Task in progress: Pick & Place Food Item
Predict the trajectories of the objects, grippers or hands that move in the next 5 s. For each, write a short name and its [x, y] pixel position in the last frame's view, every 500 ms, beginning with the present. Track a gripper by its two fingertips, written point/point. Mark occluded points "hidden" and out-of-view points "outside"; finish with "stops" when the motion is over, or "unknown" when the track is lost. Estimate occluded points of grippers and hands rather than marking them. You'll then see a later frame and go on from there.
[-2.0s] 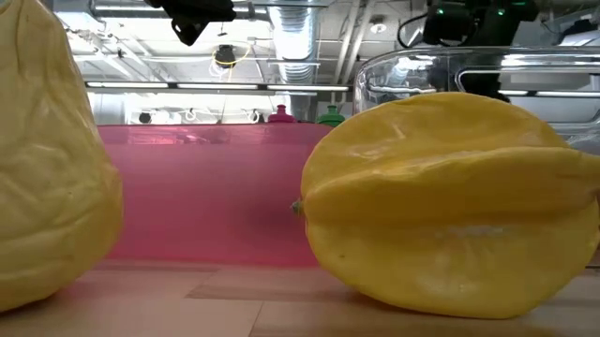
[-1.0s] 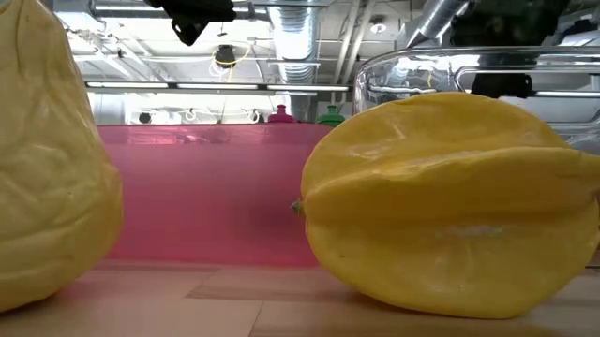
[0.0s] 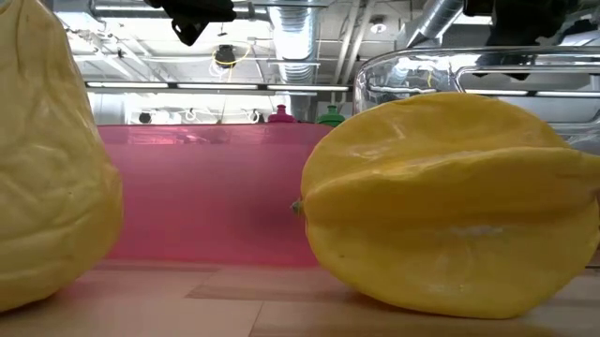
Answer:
robot's right gripper: [473, 75]/[473, 75] [476, 54]/[476, 54] [476, 48]/[476, 48] [476, 48]/[476, 48] [481, 35]/[470, 57] [491, 26]/[466, 69] [503, 44]/[476, 82] [526, 91]/[505, 114] [541, 150]/[517, 151] [558, 183]/[527, 172] [554, 183]/[518, 170]

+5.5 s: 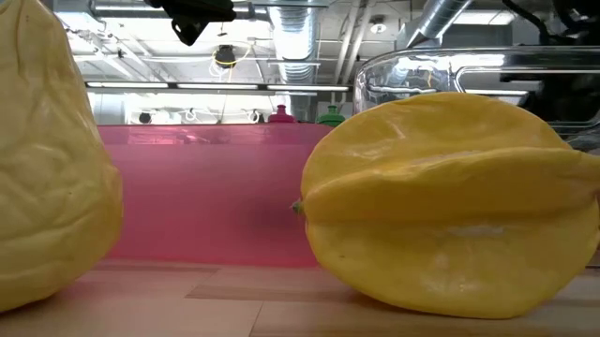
reddish-brown food item: hidden hidden hidden hidden hidden hidden [481, 37] [488, 53] [496, 78] [500, 97] hidden
robot's right gripper: [536, 173]/[514, 166] [532, 154]/[516, 157] [533, 168]/[515, 171] [529, 186]/[510, 187] [524, 204]/[506, 199] [519, 173]/[505, 172] [489, 64]/[476, 82] [501, 8]/[468, 51] [499, 85]/[461, 110] [513, 92]/[464, 117] outside/[471, 68]

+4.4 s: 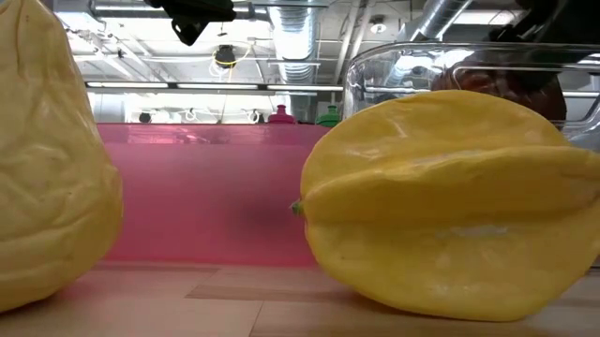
robot's right gripper: [503, 92]/[463, 117] [567, 33]/[476, 92] outside outside/[532, 5] outside/[592, 56] outside/[553, 122] outside/[558, 159] outside/[554, 170] outside/[558, 210] outside/[576, 217] outside/[583, 218]

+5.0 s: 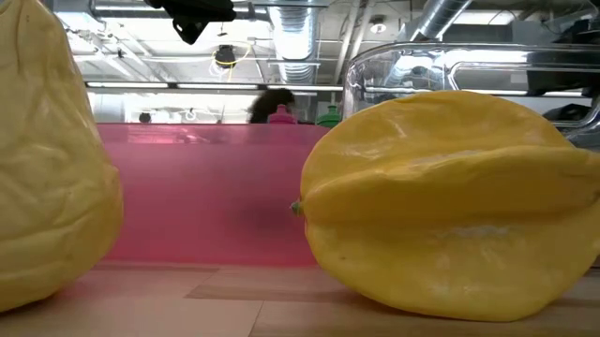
red fruit: hidden hidden hidden hidden [537, 89] [459, 3] hidden hidden hidden hidden hidden
robot's right gripper: outside/[583, 218] outside/[591, 218] outside/[598, 199] outside/[587, 167] [548, 96]/[530, 106] outside/[450, 14] [419, 81]/[411, 86] [424, 110]/[415, 108] [433, 121]/[417, 119] [455, 38]/[424, 59] [451, 46]/[439, 53]

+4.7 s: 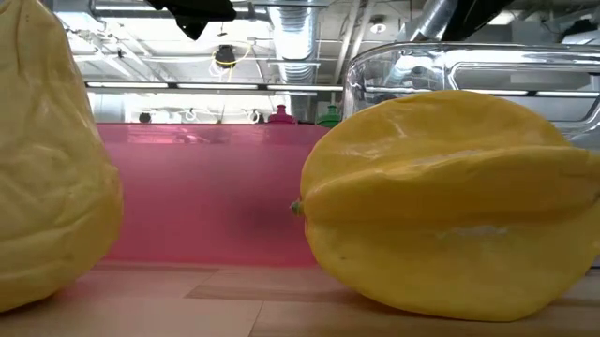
robot's left gripper: [235, 17]/[232, 11] [235, 17]/[232, 11] [235, 17]/[232, 11] [239, 25]/[238, 20] [241, 37]/[242, 33] [241, 37]/[242, 33] [240, 38]/[242, 34] [240, 38]/[242, 34] [250, 39]/[252, 35] [271, 92]/[274, 90] [243, 124]/[247, 123]
robot's right gripper: [464, 32]/[440, 53] [449, 61]/[442, 63] [443, 81]/[444, 75] [419, 84]/[428, 80] [420, 77]/[425, 70] [416, 106]/[417, 104] [395, 118]/[395, 118] [421, 114]/[421, 114] [444, 98]/[444, 98] [458, 91]/[458, 91] [458, 91]/[458, 91]

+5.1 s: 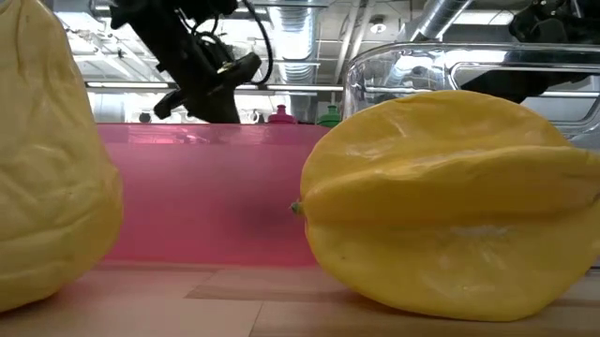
robot's left gripper: [238, 129]/[240, 128] [243, 132]/[243, 132] [238, 134]/[238, 134] [230, 158]/[231, 158] [228, 162]/[230, 161] [216, 166]/[238, 161] [209, 166]/[246, 160] [209, 167]/[245, 160] [205, 178]/[244, 166] [201, 203]/[240, 194] [199, 210]/[236, 203]

